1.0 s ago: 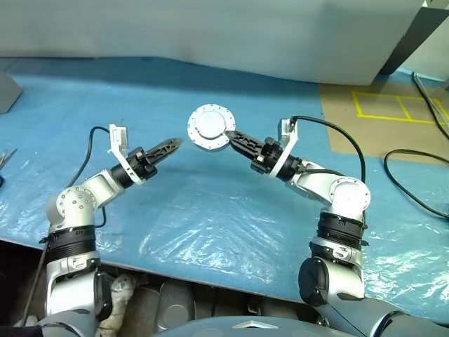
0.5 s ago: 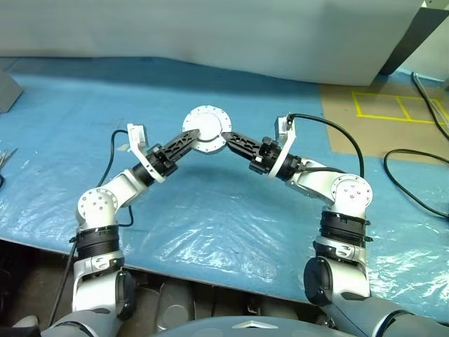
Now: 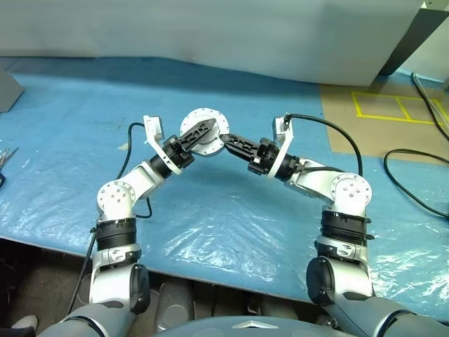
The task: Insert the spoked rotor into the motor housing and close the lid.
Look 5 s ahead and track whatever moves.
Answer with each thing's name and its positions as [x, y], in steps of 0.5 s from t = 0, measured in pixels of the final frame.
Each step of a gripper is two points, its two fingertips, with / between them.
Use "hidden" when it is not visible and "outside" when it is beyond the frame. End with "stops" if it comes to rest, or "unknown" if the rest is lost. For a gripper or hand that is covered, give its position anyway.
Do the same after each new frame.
round silver motor housing: [204, 132] [204, 129] [190, 126] [142, 123] [112, 132] [114, 145] [124, 140] [109, 146] stops
left gripper: [215, 119]/[211, 132] [217, 122]/[213, 131] [203, 118]/[199, 127] [153, 114]/[152, 122] [119, 121]/[118, 129] [112, 132]/[114, 140] [95, 114]/[91, 125] [213, 138]/[230, 157] [217, 141]/[233, 159] [216, 139]/[233, 158] [215, 137]/[232, 155]
right gripper: [219, 136]/[224, 143] [220, 132]/[224, 140] [220, 127]/[223, 138] [217, 131]/[220, 141] [215, 133]/[219, 142] [215, 134]/[219, 143] [222, 133]/[227, 140] [263, 143]/[282, 137] [260, 148]/[280, 144] stops

